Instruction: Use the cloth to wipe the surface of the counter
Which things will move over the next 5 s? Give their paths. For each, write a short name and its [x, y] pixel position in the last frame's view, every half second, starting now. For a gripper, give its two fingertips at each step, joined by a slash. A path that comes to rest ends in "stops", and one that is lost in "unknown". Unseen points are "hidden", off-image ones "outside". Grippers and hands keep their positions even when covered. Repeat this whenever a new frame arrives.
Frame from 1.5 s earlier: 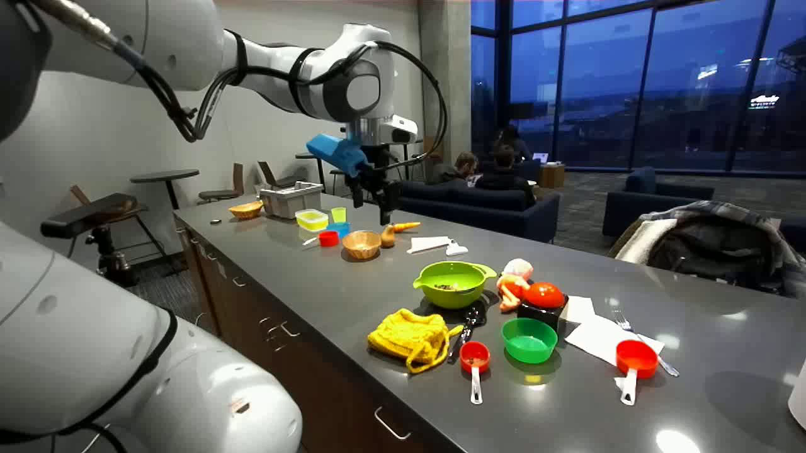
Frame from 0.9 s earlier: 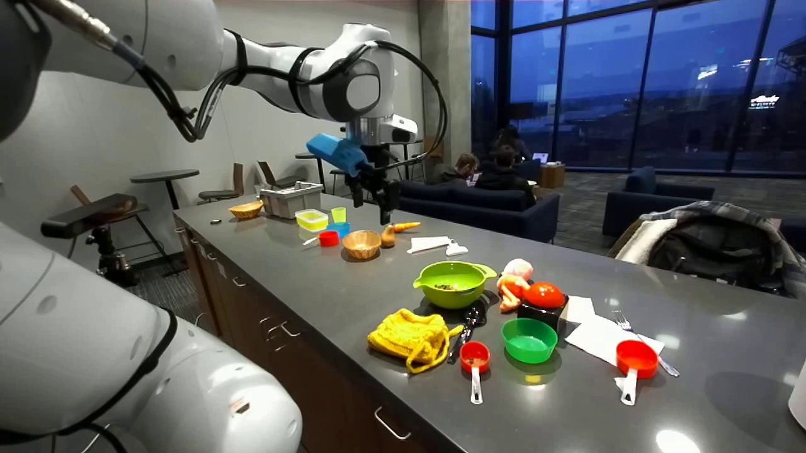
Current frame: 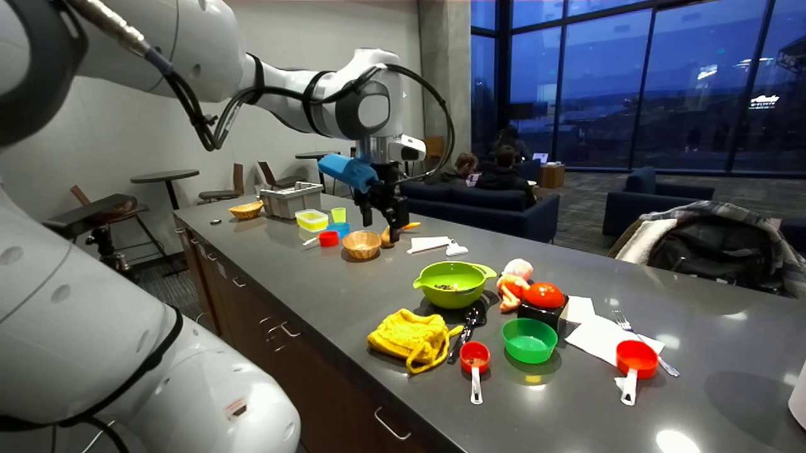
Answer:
gripper: [395, 241]/[370, 227] [407, 265]/[383, 249] [407, 265]/[383, 249] [404, 284]/[381, 267] [404, 304]/[382, 286] [405, 318]/[382, 300] [405, 328]/[383, 309] [405, 338]/[383, 319] [406, 350]/[385, 330] [406, 350]/[385, 330] [410, 348]/[392, 328]

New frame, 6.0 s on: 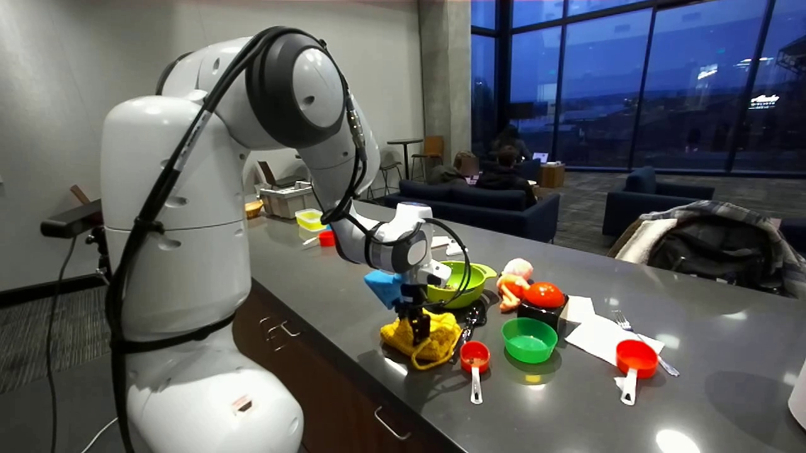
yellow knitted cloth: [422, 337] [424, 336] [419, 335] [405, 329] [387, 323] [371, 318] [366, 317] [369, 324] [374, 335] [383, 345] [396, 349]
gripper: [418, 348]/[405, 332] [416, 344]/[411, 338] [409, 341]/[405, 337] [396, 336]/[392, 333] [379, 330]/[374, 328] [363, 325]/[358, 323] [358, 325]/[353, 323] [359, 329]/[354, 326] [362, 341]/[358, 338] [374, 355]/[370, 351] [385, 357]/[381, 353]

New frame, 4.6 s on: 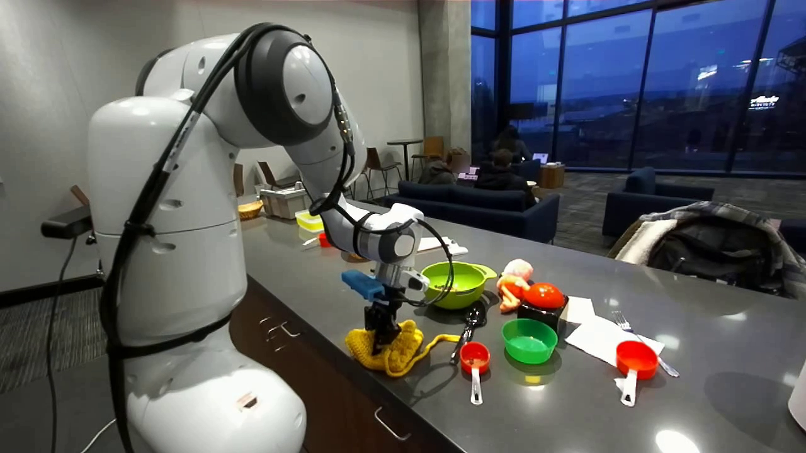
yellow knitted cloth: [385, 347] [399, 350] [412, 349] [424, 343] [430, 336] [433, 328] [437, 321] [440, 316] [445, 317] [453, 321] [449, 323]
black plastic spoon: [470, 327] [470, 327] [470, 327] [473, 327] [474, 326] [475, 325] [478, 323] [481, 321] [486, 321] [492, 321] [494, 321]
gripper: [376, 356]/[372, 352] [388, 357]/[385, 353] [401, 353]/[397, 349] [414, 345]/[410, 341] [419, 343]/[415, 339] [421, 334]/[417, 330] [427, 324]/[423, 320] [431, 318]/[427, 314] [434, 318]/[429, 315] [446, 325]/[442, 321] [453, 332]/[448, 328]

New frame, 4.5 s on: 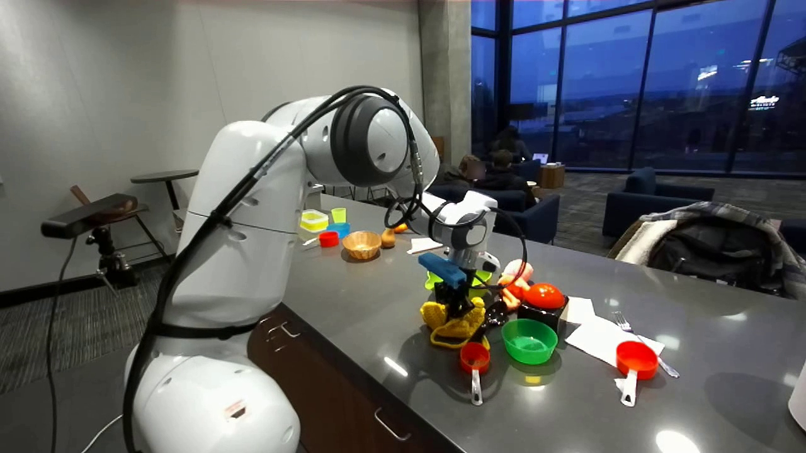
yellow knitted cloth: [453, 321] [449, 323] [444, 324] [414, 318] [389, 311] [380, 312] [374, 315] [375, 329] [378, 344] [390, 350] [398, 345]
gripper: [447, 326]/[443, 322] [453, 332]/[448, 328] [439, 330]/[435, 326] [403, 322]/[399, 318] [378, 312]/[374, 309] [367, 315]/[363, 311] [362, 321]/[359, 316] [358, 333]/[356, 328] [364, 351]/[363, 346] [378, 360]/[375, 355] [387, 350]/[383, 346]

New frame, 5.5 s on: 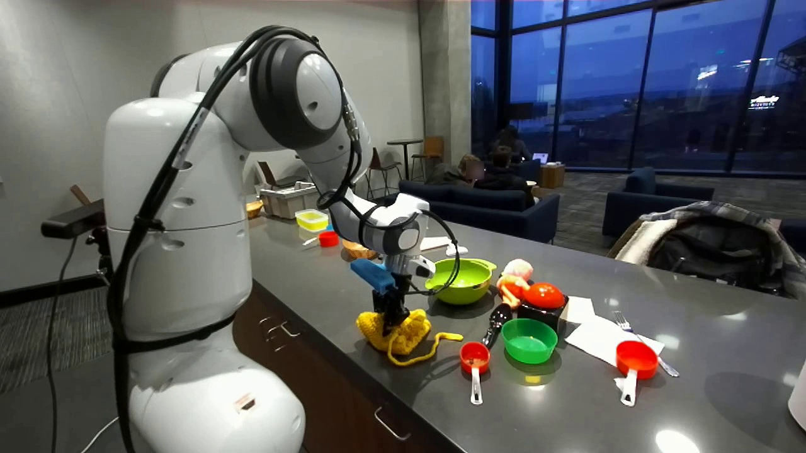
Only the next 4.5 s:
gripper: [386, 336]/[382, 332] [385, 328]/[381, 325] [394, 330]/[381, 320] [402, 325]/[381, 311] [413, 316]/[391, 303] [435, 310]/[412, 298] [450, 293]/[427, 281] [445, 278]/[417, 269] [441, 260]/[408, 253] [449, 242]/[415, 235]

